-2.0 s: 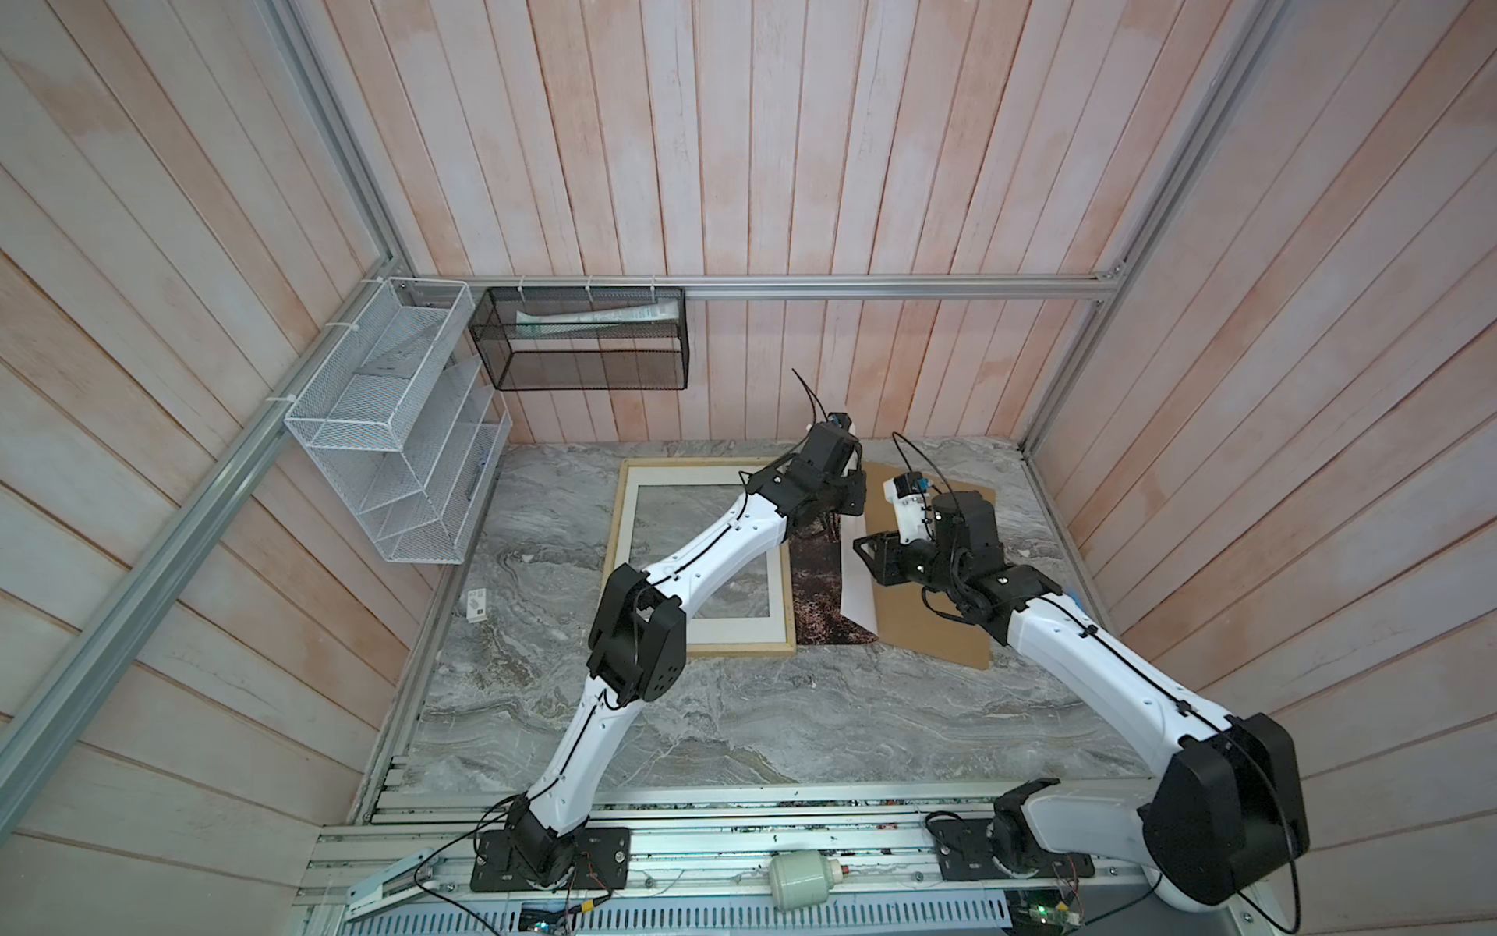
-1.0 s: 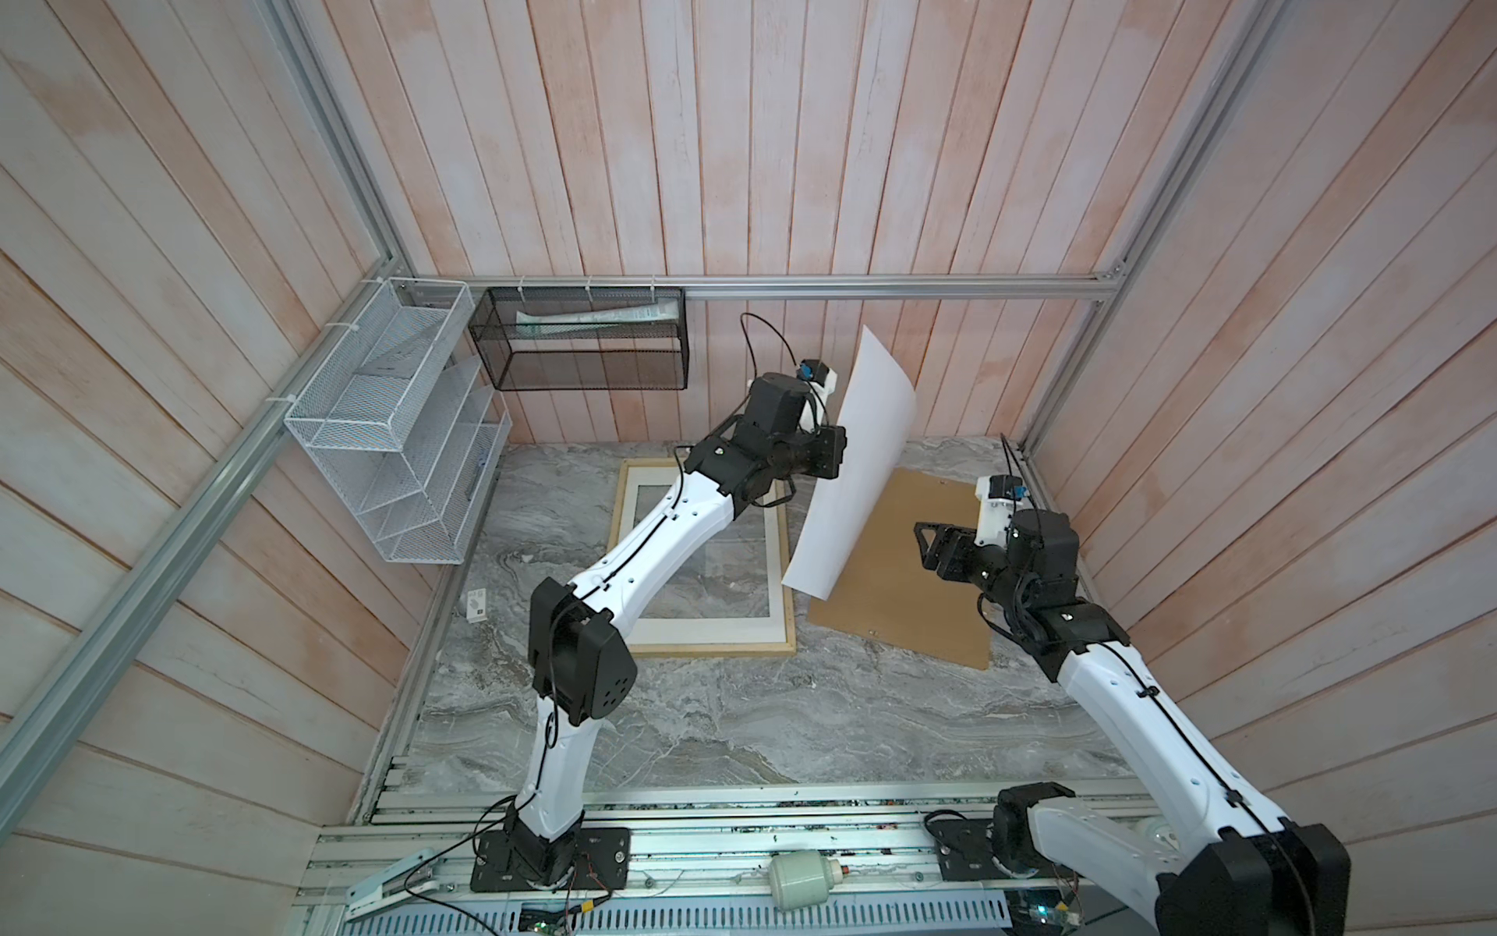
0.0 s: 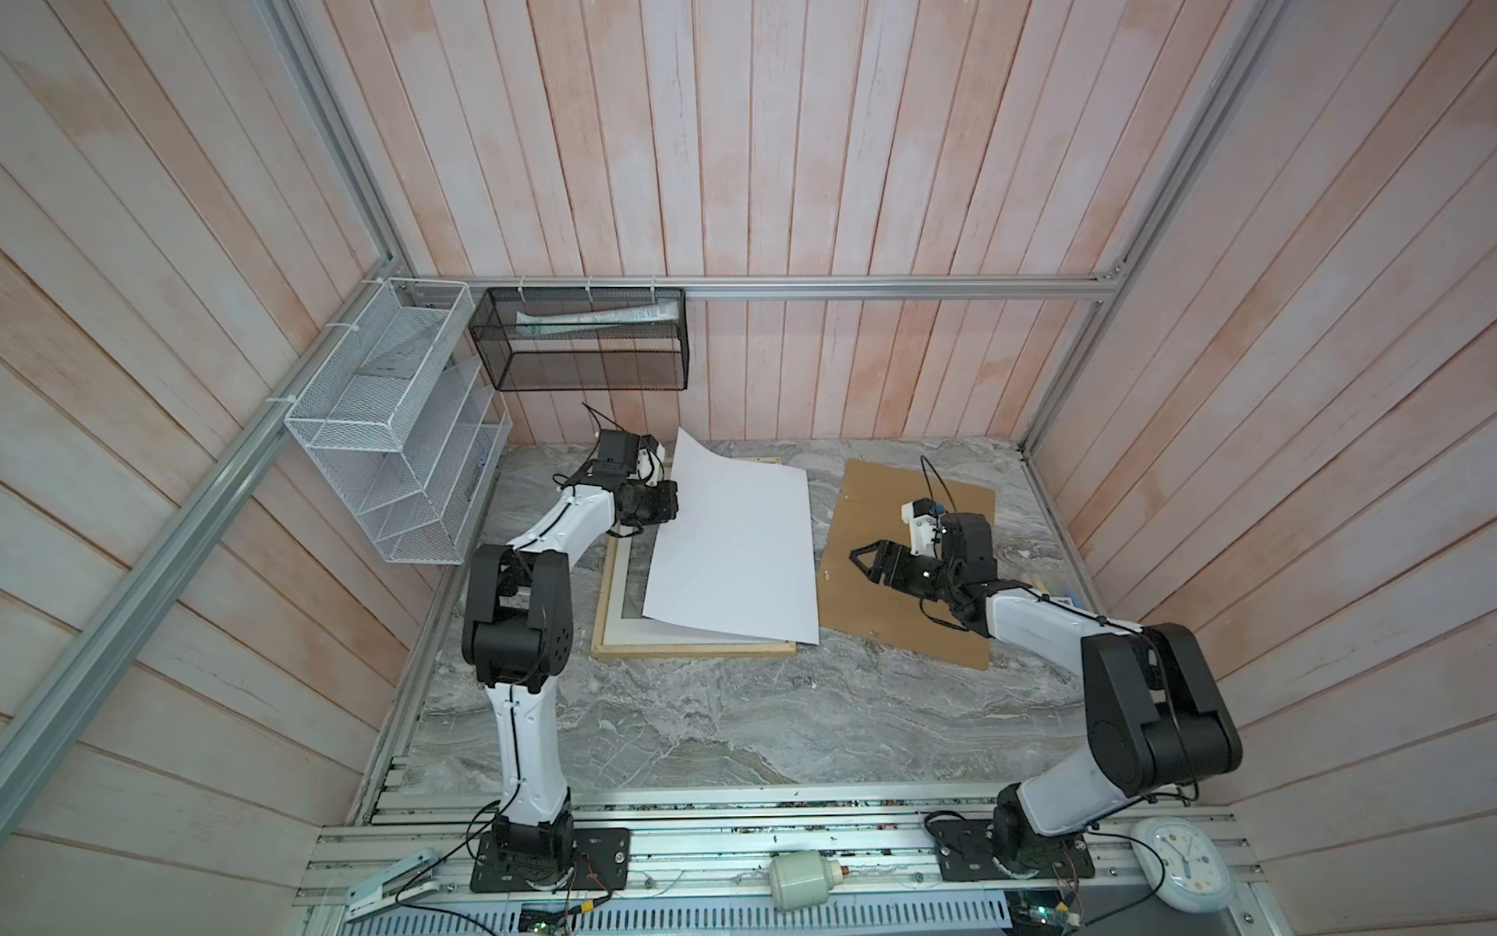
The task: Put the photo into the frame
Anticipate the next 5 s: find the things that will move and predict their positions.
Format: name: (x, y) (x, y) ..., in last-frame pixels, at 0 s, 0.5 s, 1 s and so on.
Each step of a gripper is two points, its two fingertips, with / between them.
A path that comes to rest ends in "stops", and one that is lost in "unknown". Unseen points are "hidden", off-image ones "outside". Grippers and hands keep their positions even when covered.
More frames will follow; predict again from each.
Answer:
photo with white back: (734, 548) (706, 552) stops
robot's left gripper: (677, 507)/(677, 507) (643, 522)/(644, 522) (644, 526)/(644, 526) (646, 523)/(651, 523) (640, 521)/(656, 518) (639, 520)/(656, 516) (638, 515)/(655, 512) (628, 519)/(646, 515) (596, 530)/(616, 526) (597, 550)/(613, 547) (602, 550)/(613, 547)
robot's right gripper: (853, 554)/(879, 564) (793, 562)/(815, 570) (790, 563)/(811, 571) (791, 562)/(813, 570) (793, 568)/(815, 576) (793, 568)/(815, 576) (795, 572)/(816, 580) (795, 572)/(816, 580) (792, 574)/(814, 581) (774, 575)/(793, 581) (775, 578)/(795, 583)

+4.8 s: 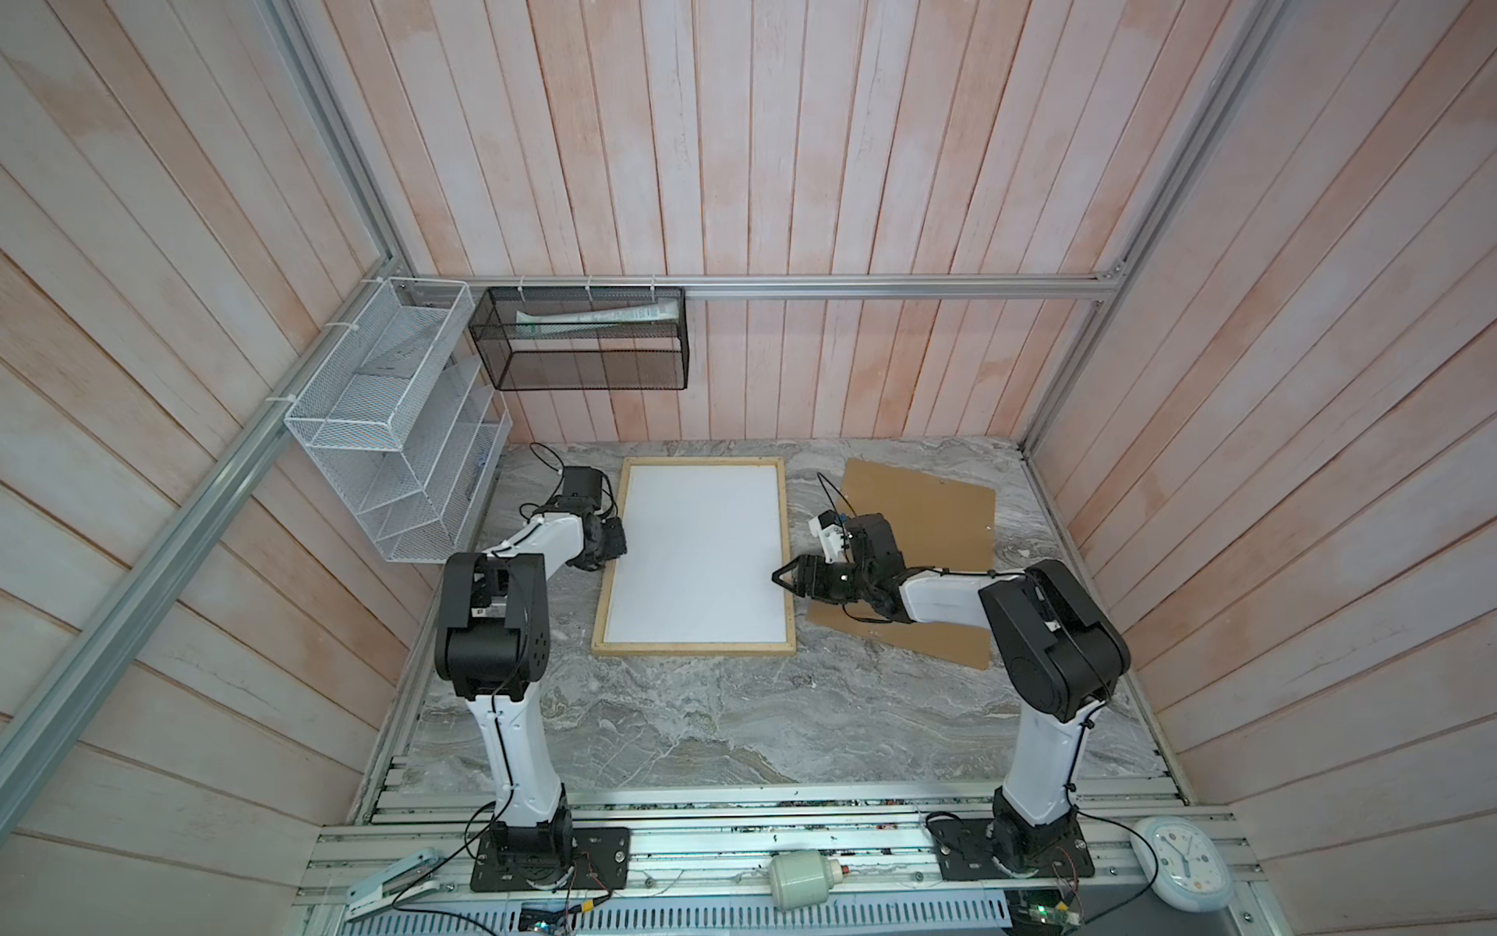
robot's left gripper: (600, 551)/(613, 548) (605, 550)/(618, 547) (608, 551)/(616, 549) (613, 552)/(621, 551) (620, 564)/(628, 563) (613, 569)/(627, 566) (611, 573)/(631, 568) (616, 560)/(637, 555) (621, 542)/(643, 537) (622, 538)/(643, 532) (649, 524)/(671, 519)
robot's right gripper: (774, 577)/(793, 582) (775, 579)/(795, 584) (774, 583)/(790, 587) (778, 584)/(795, 587) (788, 596)/(805, 598) (783, 600)/(799, 601) (782, 597)/(801, 598) (807, 582)/(830, 585) (786, 602)/(806, 604) (778, 609)/(797, 611) (797, 594)/(816, 596)

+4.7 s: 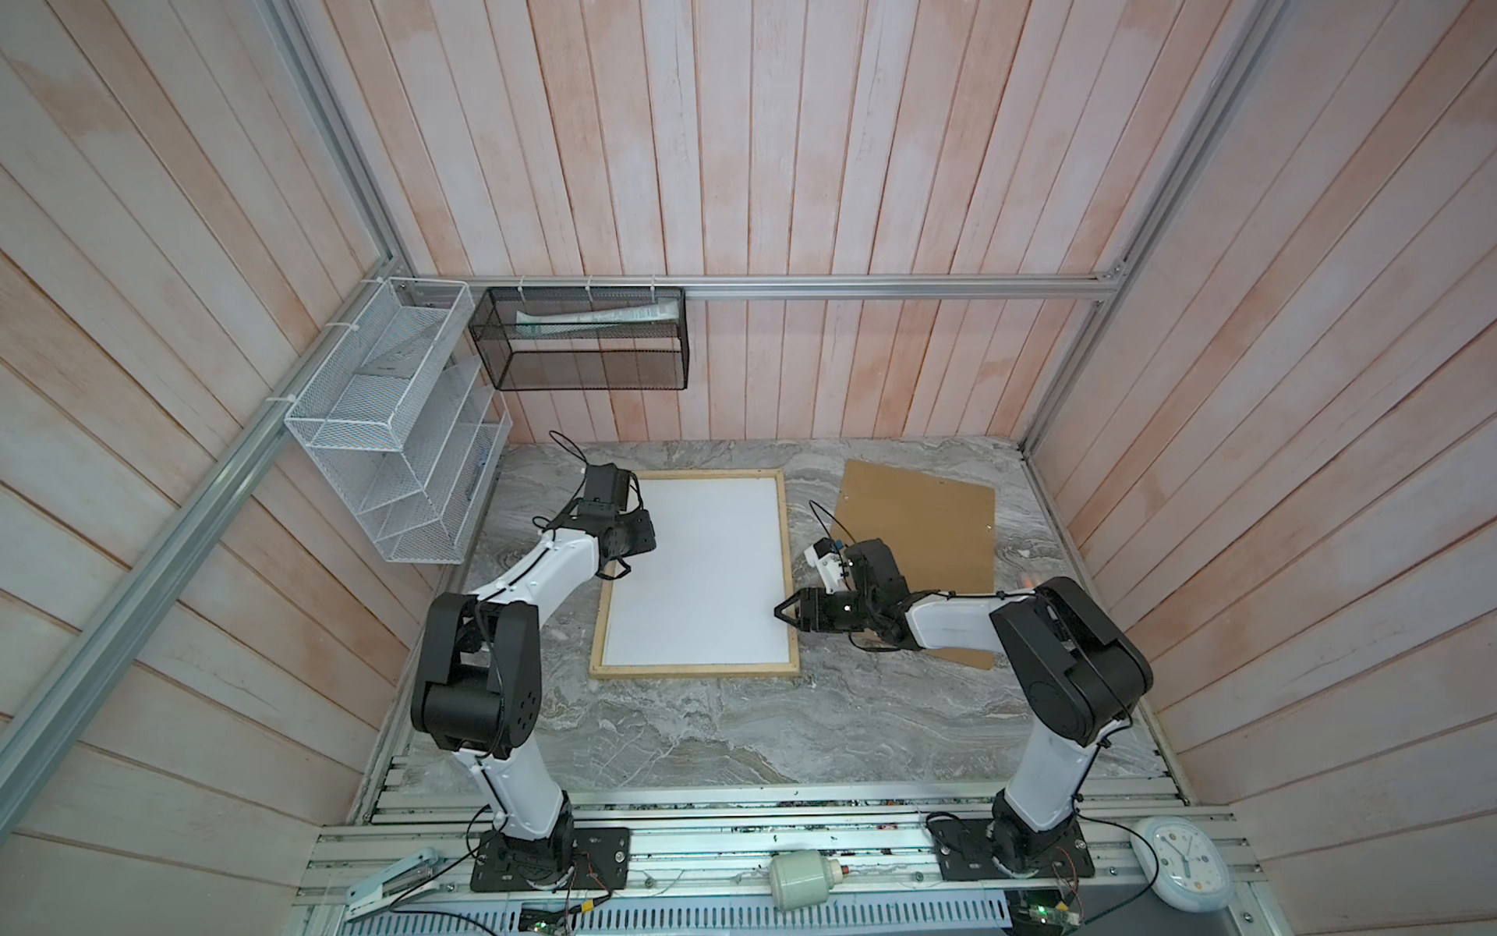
brown backing board: (910, 562) (910, 562) (910, 562) (910, 562) (910, 562) (910, 562) (910, 562) (905, 559) (903, 555) (887, 553) (866, 551)
robot's left gripper: (627, 538)/(648, 533) (680, 511)/(702, 507) (769, 535)/(789, 536) (798, 562)/(818, 564) (808, 573)/(830, 575) (812, 583)/(833, 585) (822, 584)/(843, 585) (819, 584)/(840, 585) (818, 577)/(839, 578) (806, 567)/(827, 567) (786, 582)/(807, 583)
robot's right gripper: (776, 612)/(794, 613) (840, 576)/(859, 581) (941, 588)/(970, 606) (969, 610)/(1002, 633) (974, 617)/(1009, 642) (967, 611)/(999, 634) (965, 606)/(995, 629) (963, 603)/(991, 625) (959, 602)/(987, 624) (942, 594)/(970, 614) (925, 590)/(953, 608)

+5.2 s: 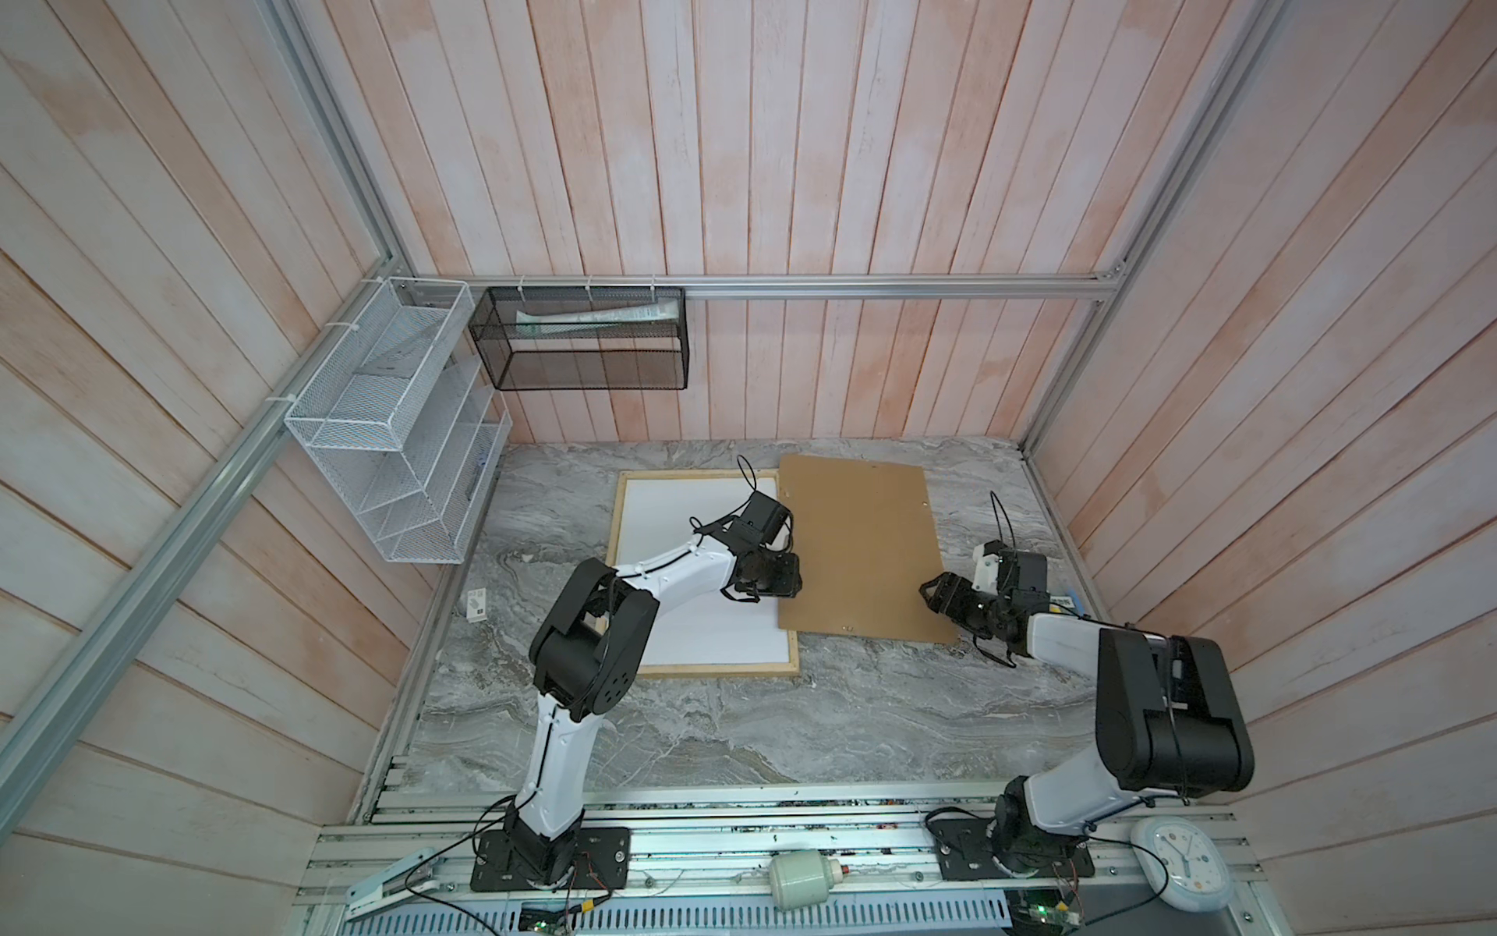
brown backing board: (858, 550) (852, 549) (845, 548) (842, 548) (839, 548) (833, 545) (830, 542) stops
robot's left gripper: (782, 587)/(803, 587) (764, 586)/(786, 586) (759, 572)/(780, 570) (750, 543)/(771, 541) (754, 549)/(773, 548) (757, 550)/(775, 548) (754, 547)/(768, 545) (757, 534)/(768, 533) (762, 522)/(771, 519) stops
robot's right gripper: (921, 589)/(949, 606) (907, 590)/(935, 606) (908, 588)/(936, 605) (912, 567)/(939, 583) (904, 566)/(928, 581) (895, 563)/(918, 576) (891, 564)/(912, 578) (888, 566)/(909, 580) stops

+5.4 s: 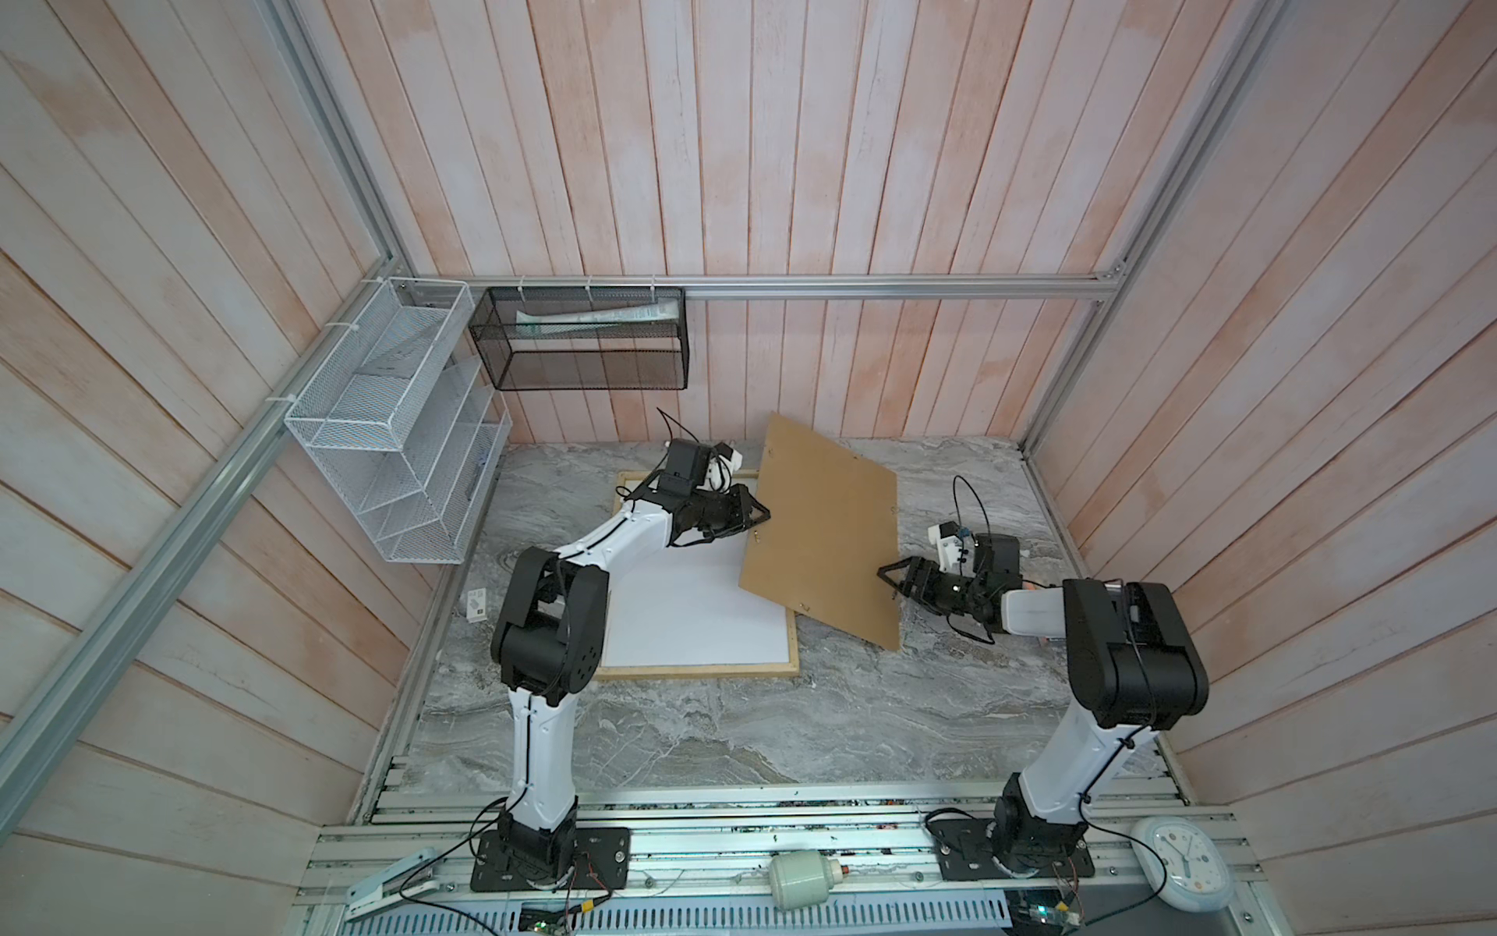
brown backing board: (826, 531) (822, 529) (815, 524) (808, 514) (798, 522) (791, 520) (786, 515) stops
robot's left gripper: (765, 517)/(771, 515) (769, 512)/(770, 511) (754, 504)/(754, 503) (736, 499)/(737, 498) (723, 516)/(723, 515) (712, 514)/(712, 513) (710, 513)/(710, 512) (706, 511)/(706, 511) (706, 512)/(706, 511) (703, 513)/(704, 511) (686, 522)/(690, 512)
robot's right gripper: (879, 572)/(898, 585) (883, 570)/(900, 583) (894, 555)/(908, 570) (891, 539)/(899, 553) (870, 524)/(871, 533) (857, 519)/(856, 522) (855, 514)/(854, 516) (852, 508)/(851, 510) (843, 509)/(842, 512) stops

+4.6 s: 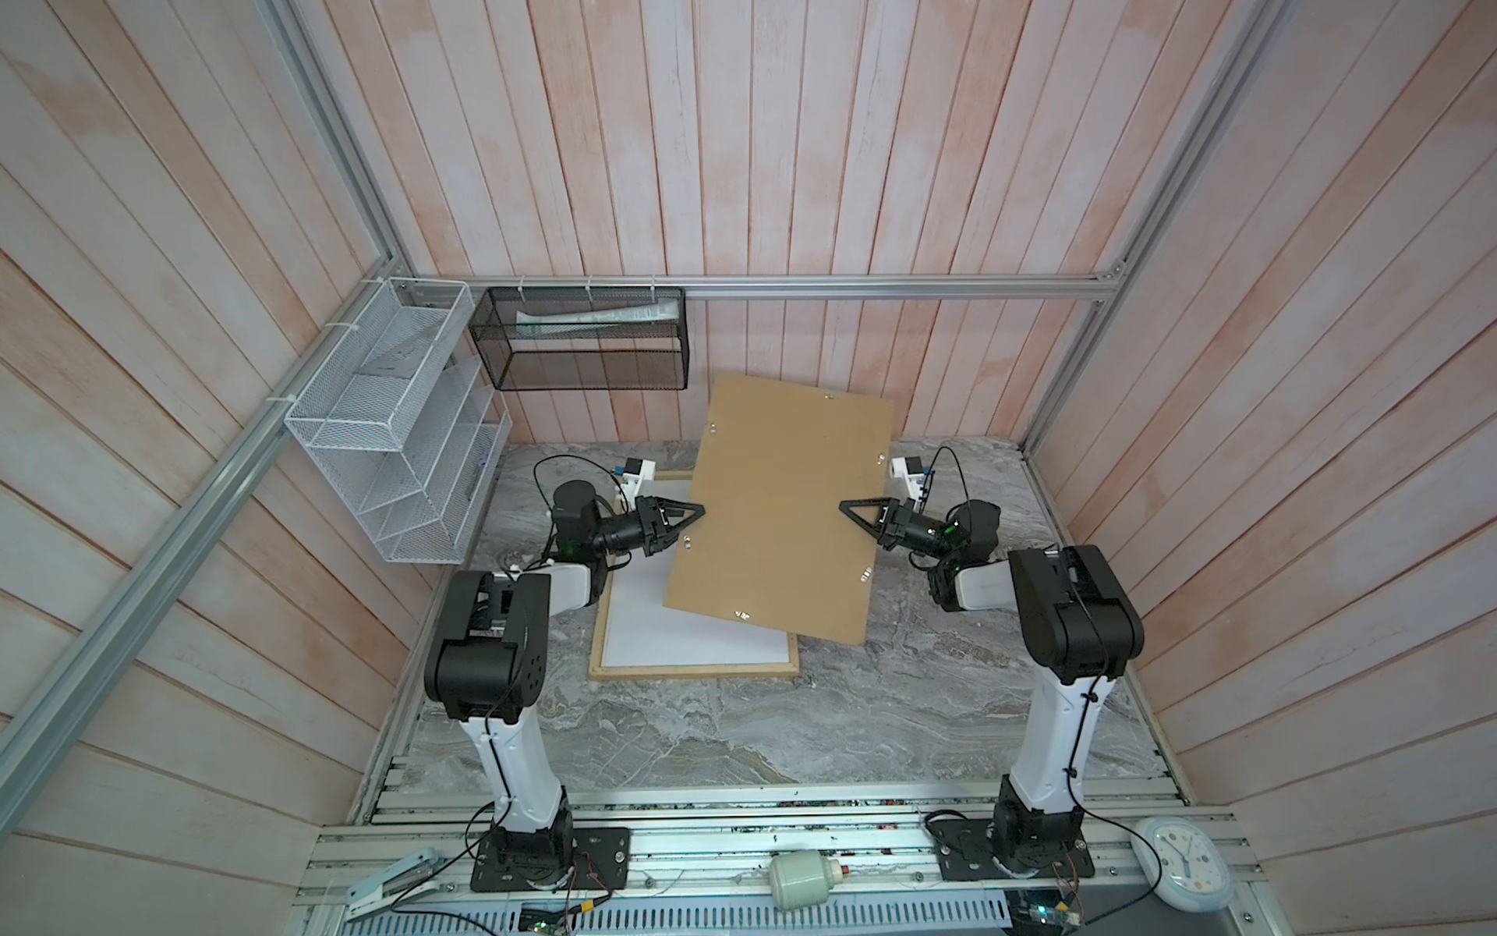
brown backing board: (781, 505) (781, 515) (772, 524) (737, 531) (713, 536) (704, 538) (702, 550) (699, 561) stops
robot's left gripper: (702, 515)/(704, 510) (676, 520)/(681, 510) (630, 540)/(642, 528) (592, 561)/(609, 550) stops
robot's right gripper: (841, 506)/(841, 506) (837, 511)/(837, 511) (827, 512)/(827, 513) (787, 516)/(787, 516) (760, 521)/(760, 521) (749, 524)/(749, 524) (747, 529)/(747, 530) (747, 540)/(747, 540) (742, 543)/(744, 546) stops

